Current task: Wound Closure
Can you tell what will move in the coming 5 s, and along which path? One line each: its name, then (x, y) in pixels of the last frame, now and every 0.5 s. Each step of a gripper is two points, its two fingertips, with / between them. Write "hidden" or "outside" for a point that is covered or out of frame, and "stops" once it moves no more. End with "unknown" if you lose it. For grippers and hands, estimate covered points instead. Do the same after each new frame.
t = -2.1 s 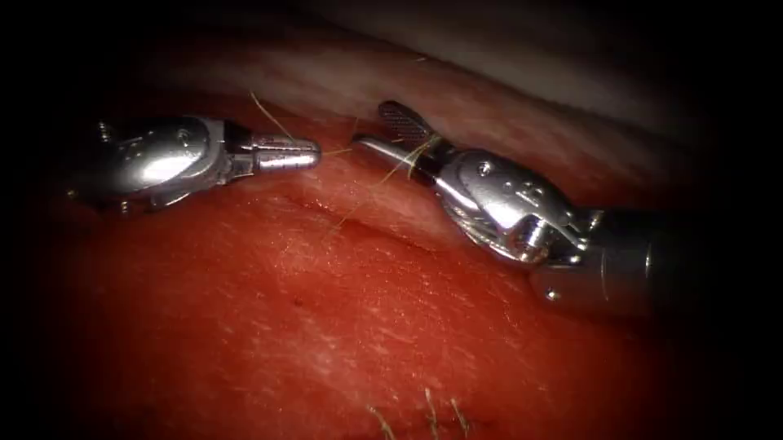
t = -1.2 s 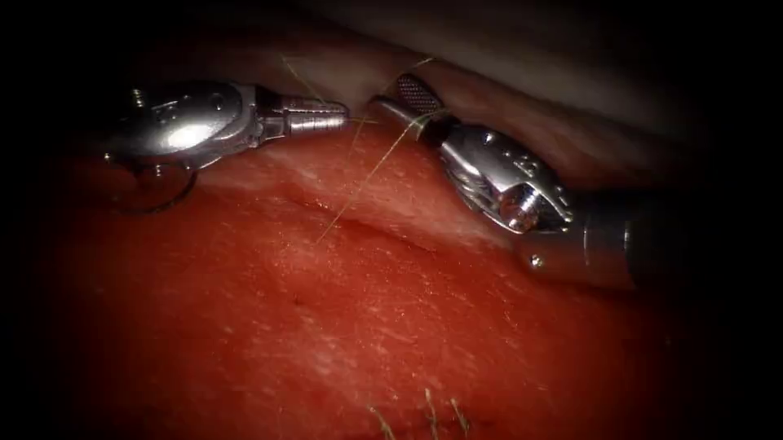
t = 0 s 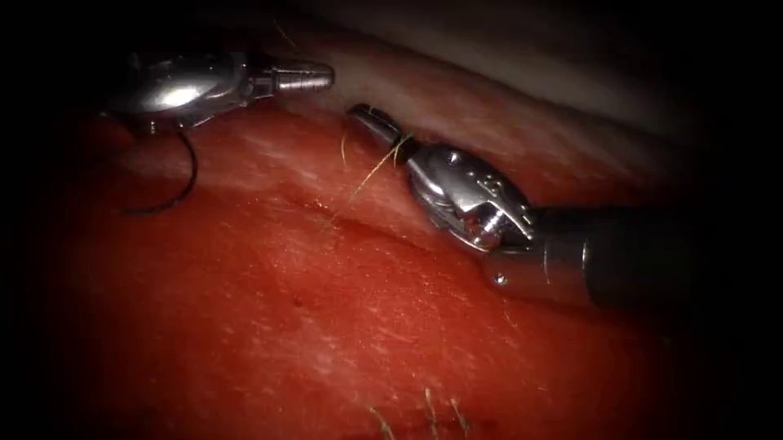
yellow-green suture thread: (347, 134) (340, 165) (335, 186) (327, 203) (316, 223) (316, 224) (317, 225) (294, 215) (274, 209) (264, 218) (254, 222)
left gripper: (333, 72)/(333, 82) outside outside outside outside outside outside outside (229, 160)/(230, 171) (217, 196)/(219, 207) (207, 215)/(208, 226)
right gripper: (357, 106)/(350, 112) (323, 186)/(316, 193) (295, 249)/(289, 257) (263, 308)/(256, 316) (233, 365)/(226, 374) (241, 375)/(235, 382) (250, 384)/(243, 390) (258, 267)/(244, 285) (261, 174)/(243, 198) (234, 170)/(230, 179) (210, 139)/(206, 152)

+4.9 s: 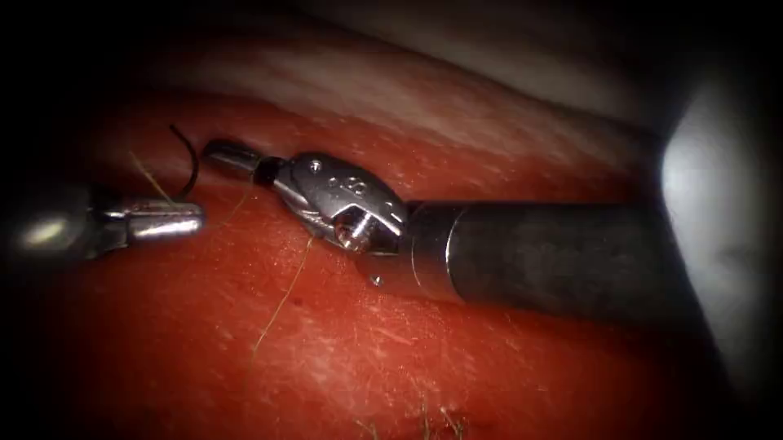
curved suture needle: (169, 177) (169, 177) (178, 173) (188, 169) (198, 166) stops
yellow-green suture thread: (252, 222) (264, 211) (271, 211) (274, 220) (277, 231) (279, 238) (277, 230) (277, 234) (271, 264) (261, 293) (277, 281)
left gripper: (201, 213)/(202, 224) (209, 193)/(210, 203) (231, 182)/(232, 192) (247, 184)/(247, 194) (260, 188)/(260, 197) (269, 192)/(269, 202) (262, 200)/(262, 210) (240, 243)/(240, 252) (190, 335)/(189, 345) (141, 399)/(140, 409) (130, 415)/(129, 424)
right gripper: (208, 144)/(203, 154) (212, 127)/(207, 138) (213, 148)/(221, 200) (224, 188)/(243, 248) (238, 231)/(267, 287) (252, 268)/(285, 315) (264, 281)/(281, 302) (289, 273)/(295, 280) (317, 256)/(323, 265) (321, 263)/(328, 272) (350, 229)/(357, 240)

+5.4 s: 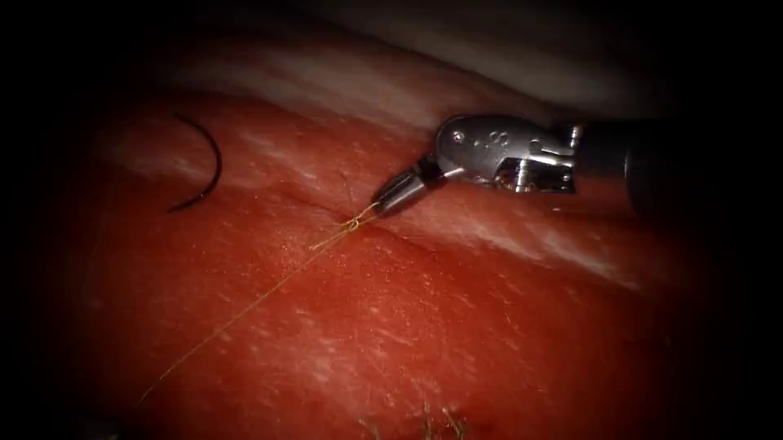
yellow-green suture thread: (290, 271) (284, 268) (287, 266) (290, 260) (291, 254) (291, 240) (296, 228) (298, 218) (323, 202) (364, 182) (369, 171)
left gripper: (121, 428)/(120, 436) (130, 418)/(130, 426) (128, 419)/(128, 427) (124, 421)/(124, 430) (124, 421)/(124, 429) (125, 414)/(125, 423) (140, 381)/(140, 391) (183, 261)/(183, 273) (273, 162)/(274, 175) (375, 115)/(376, 127) (389, 128)/(389, 138)
right gripper: (373, 203)/(379, 214) (360, 174)/(360, 185) (374, 165)/(371, 171) (386, 140)/(382, 146) (378, 131)/(374, 137) (375, 119)/(368, 131) (399, 106)/(372, 144) (451, 97)/(420, 149) (433, 105)/(399, 167) (353, 138)/(324, 191) (336, 155)/(316, 189)

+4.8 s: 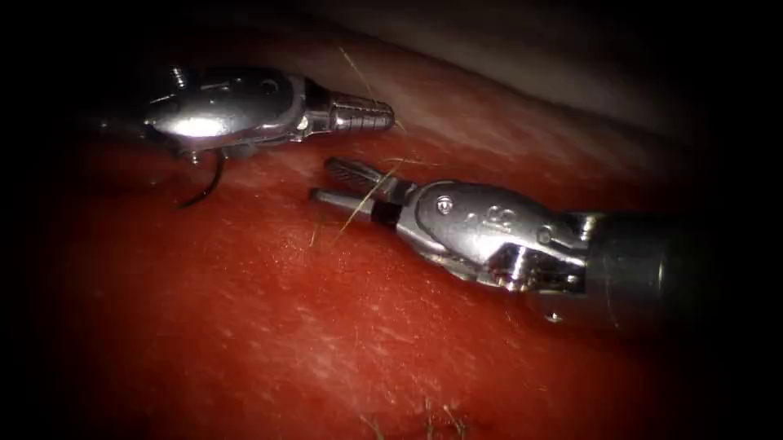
yellow-green suture thread: (371, 169) (366, 176) (369, 181) (372, 181) (371, 177) (366, 176) (355, 179) (343, 182) (337, 185) stops
left gripper: (393, 112)/(393, 123) (383, 151)/(382, 160) (372, 183)/(371, 192) (372, 191)/(371, 200) (381, 185)/(380, 193) (386, 161)/(385, 170) (384, 112)/(383, 120) (382, 64)/(381, 71) (391, 36)/(390, 43) (406, 22)/(405, 30) (416, 15)/(415, 23)
right gripper: (327, 164)/(310, 194) (350, 143)/(325, 182) (393, 145)/(361, 182) (416, 156)/(388, 180) (415, 161)/(400, 173) (399, 178)/(392, 183) (361, 212)/(352, 220) (322, 247)/(313, 257) (298, 276)/(287, 287) (282, 303)/(271, 313) (279, 315)/(268, 328)

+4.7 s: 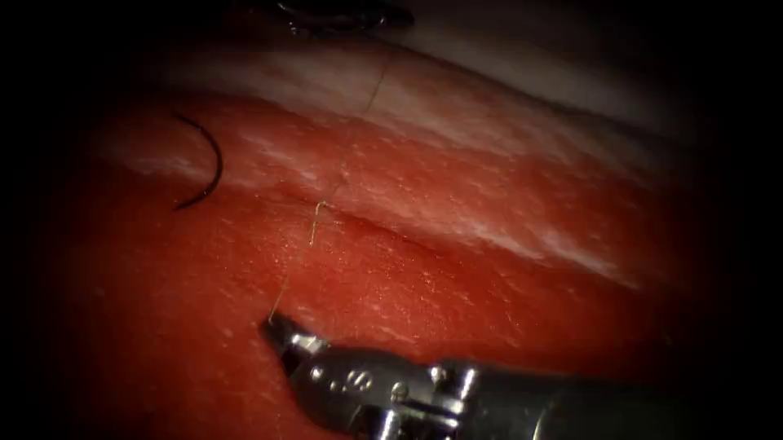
yellow-green suture thread: (332, 189) (329, 189) (318, 189) (313, 187) (314, 187) (316, 187) (319, 187) (326, 187) (366, 191) (391, 203) (391, 210)
left gripper: (412, 16)/(411, 24) (399, 11)/(398, 19) (357, 1)/(355, 7) outside outside outside outside outside (465, 0)/(464, 7) (472, 78)/(471, 87) (418, 143)/(418, 162)
right gripper: (275, 314)/(264, 324) (318, 286)/(296, 314) (415, 213)/(367, 281) (410, 184)/(373, 255) (344, 145)/(309, 204) (310, 143)/(283, 185) (288, 150)/(272, 175) (289, 145)/(272, 170) (443, 123)/(408, 178) (591, 127)/(559, 177) (636, 129)/(603, 177)

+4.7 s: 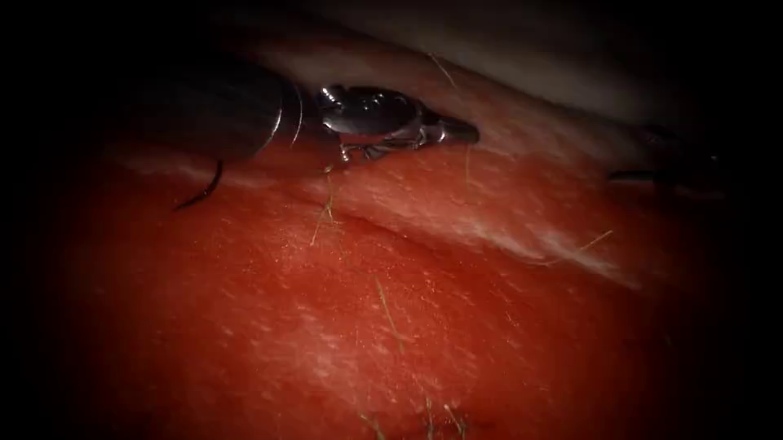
curved suture needle: (202, 165) (207, 167) (212, 169) hidden (218, 165) stops
yellow-green suture thread: (394, 210) (390, 210) (385, 210) (385, 210) (385, 210) (373, 205) (361, 200) (349, 196) (346, 187) stops
left gripper: (477, 130)/(476, 139) (379, 153)/(379, 178) (280, 176)/(283, 216) (334, 208)/(322, 268) (358, 235)/(341, 308) (336, 211)/(325, 264) (314, 187)/(309, 219) (292, 163)/(292, 175) (283, 138)/(281, 152) (291, 145)/(290, 159) (296, 150)/(296, 164)
right gripper: (639, 130)/(607, 176) (634, 129)/(601, 177) (629, 128)/(595, 178) (618, 136)/(581, 191) (582, 116)/(541, 174) (531, 127)/(491, 188) (480, 138)/(441, 202) (428, 149)/(391, 216) (323, 174)/(291, 241) (285, 167)/(253, 230) (284, 169)/(242, 226)

